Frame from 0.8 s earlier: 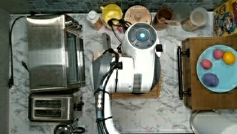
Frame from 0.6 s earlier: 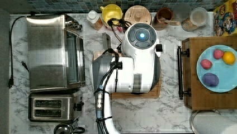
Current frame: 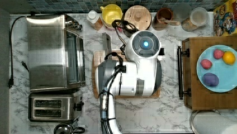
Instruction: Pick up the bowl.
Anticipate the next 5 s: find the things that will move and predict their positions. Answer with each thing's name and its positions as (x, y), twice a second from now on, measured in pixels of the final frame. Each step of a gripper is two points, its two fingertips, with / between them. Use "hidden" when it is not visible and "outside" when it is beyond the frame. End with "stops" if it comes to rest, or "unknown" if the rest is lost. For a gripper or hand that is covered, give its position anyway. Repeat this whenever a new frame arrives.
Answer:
black pan-like bowl: hidden hidden (137, 80) (137, 80) (137, 80) (137, 80) (137, 80) (137, 79) (135, 78) (134, 78) (136, 72)
gripper: (133, 60)/(130, 58) (142, 76)/(140, 73) (159, 82)/(152, 74) (160, 87)/(152, 80) (158, 88)/(150, 83) (162, 92)/(154, 86) (160, 92)/(151, 87) (152, 90)/(144, 86) (149, 89)/(146, 87) (148, 90)/(146, 88) (149, 87)/(147, 84)

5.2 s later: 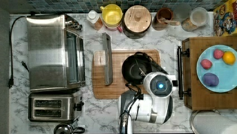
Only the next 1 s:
black pan-like bowl: (137, 69) (126, 65) (116, 62)
gripper: (150, 82)/(148, 79) (147, 70)/(144, 68) (135, 65)/(132, 64)

